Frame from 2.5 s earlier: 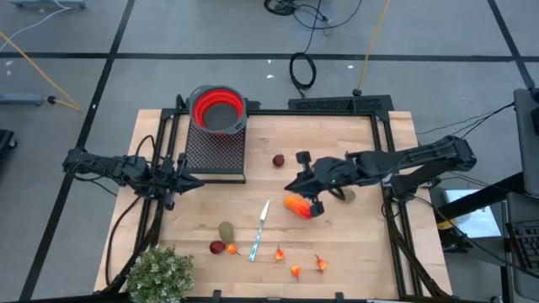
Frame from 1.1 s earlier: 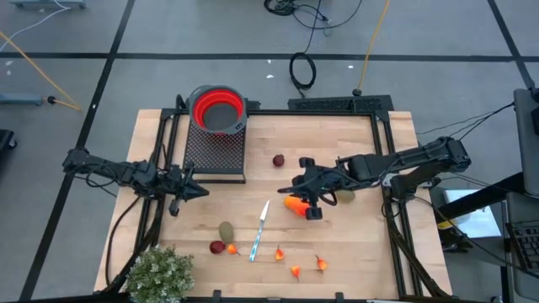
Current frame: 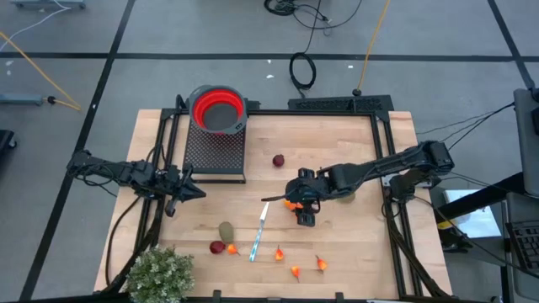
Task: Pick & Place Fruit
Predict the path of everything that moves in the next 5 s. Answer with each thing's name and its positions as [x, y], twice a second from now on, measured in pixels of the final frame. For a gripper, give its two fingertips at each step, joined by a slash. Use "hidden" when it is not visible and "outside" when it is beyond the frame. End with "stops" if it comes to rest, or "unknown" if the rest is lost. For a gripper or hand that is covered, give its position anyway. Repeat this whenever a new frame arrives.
red-orange mango: [299, 206] [299, 206] [299, 206] [299, 206] [298, 206] [298, 206] [287, 198] [287, 177] [289, 168] [287, 164] [292, 168]
robot's right gripper: [293, 211]/[294, 194] [296, 213]/[297, 196] [298, 213]/[300, 196] [298, 213]/[300, 197] [298, 215]/[301, 199] [299, 212]/[301, 201] [288, 207]/[291, 196] [284, 183]/[287, 172] [290, 175]/[293, 163] [286, 175]/[284, 160] [286, 174]/[284, 155]

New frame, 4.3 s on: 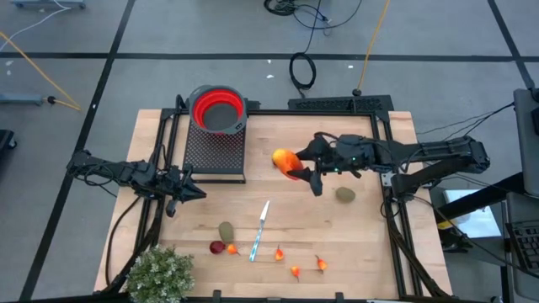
red-orange mango: [288, 164] [285, 164] [304, 174] [324, 184] [329, 190] [315, 191] [299, 185] [292, 152] [290, 135] [285, 132] [266, 136]
robot's right gripper: [288, 172]/[289, 159] [286, 174]/[284, 156] [287, 172]/[284, 154] [313, 188]/[299, 174] [366, 205]/[345, 191] [363, 205]/[342, 192] [302, 195]/[292, 180] [291, 157]/[295, 142] [291, 141]/[294, 128] [285, 139]/[287, 127] [265, 144]/[269, 129]

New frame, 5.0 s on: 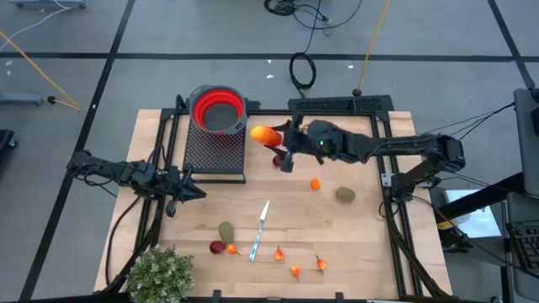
red-orange mango: [266, 136] [264, 112] [253, 105] [243, 97] [232, 90] [229, 96] [227, 104] [227, 111] stops
robot's left gripper: [206, 196]/[205, 197] [206, 196]/[205, 197] [206, 196]/[205, 197] [206, 196]/[205, 197] [182, 164]/[182, 165] [172, 140]/[171, 141] [195, 124]/[195, 125] [215, 121]/[216, 121] [218, 120]/[219, 122] [213, 108]/[221, 120] [208, 104]/[220, 115]
robot's right gripper: [265, 144]/[269, 129] [263, 119]/[266, 108] [249, 102]/[252, 90] [232, 97]/[235, 87] [232, 96]/[235, 86] [230, 105]/[232, 91] [229, 114]/[232, 100] [229, 121]/[231, 106] stops

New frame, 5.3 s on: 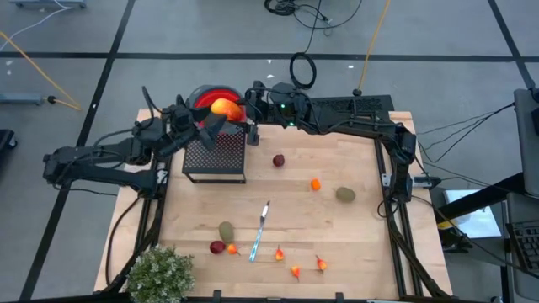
red-orange mango: [227, 110] [226, 114] [226, 114] [224, 110] [220, 100] [216, 94] [215, 96] [214, 98] [214, 99] [218, 99] [221, 99]
robot's left gripper: [216, 105]/[227, 116] [220, 101]/[230, 112] [222, 104]/[227, 110] [220, 101]/[226, 106] [214, 91]/[221, 96] [209, 86]/[216, 89] [209, 87]/[215, 88] [209, 90]/[214, 90] [207, 92]/[212, 90] [212, 93]/[216, 90] [215, 91]/[222, 88]
robot's right gripper: [229, 120]/[231, 104] [228, 124]/[230, 108] [228, 124]/[230, 108] [233, 126]/[236, 108] [237, 125]/[240, 107] [243, 127]/[245, 109] [245, 127]/[246, 119] [249, 131]/[249, 131] [262, 136]/[262, 136] [290, 138]/[290, 138] [311, 137]/[311, 137]

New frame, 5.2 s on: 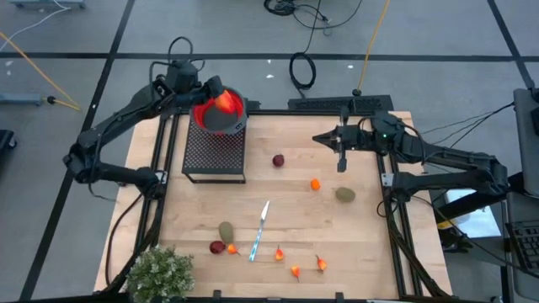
red-orange mango: [222, 99] [218, 105] [221, 107] [223, 108] [225, 109] [225, 110] [221, 114] [218, 117] stops
robot's left gripper: [217, 92]/[224, 88] [214, 100]/[221, 95] [216, 102]/[224, 97] [216, 102]/[223, 97] [219, 105]/[227, 100] [219, 102]/[231, 96] [217, 96]/[228, 89] [215, 101]/[221, 102] [219, 125]/[221, 129] [219, 136]/[220, 138] [219, 150]/[219, 151]
robot's right gripper: [313, 138]/[313, 138] [312, 140]/[312, 140] [312, 141]/[312, 141] [312, 141]/[312, 141] [312, 141]/[312, 141] [312, 141]/[312, 141] [312, 141]/[312, 141] [312, 140]/[312, 140] [312, 141]/[312, 141] [312, 143]/[312, 143] [314, 150]/[314, 150]

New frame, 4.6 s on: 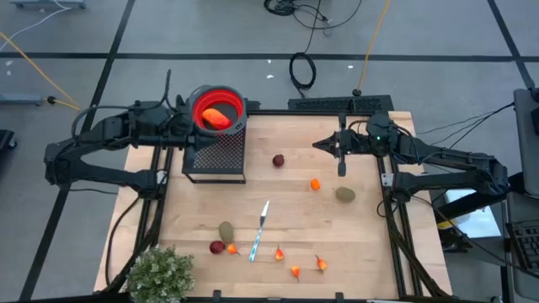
robot's left gripper: [219, 138]/[219, 139] [217, 153]/[217, 154] [202, 156]/[202, 156] [192, 159]/[192, 160] [195, 162]/[195, 163] stops
robot's right gripper: [313, 145]/[313, 145] [314, 153]/[314, 153] [313, 158]/[313, 158] [316, 160]/[316, 160] [321, 175]/[321, 175] [338, 186]/[338, 186] [346, 190]/[345, 184] [349, 189]/[351, 173] [350, 194]/[352, 176] [349, 198]/[350, 180] [349, 200]/[351, 183]

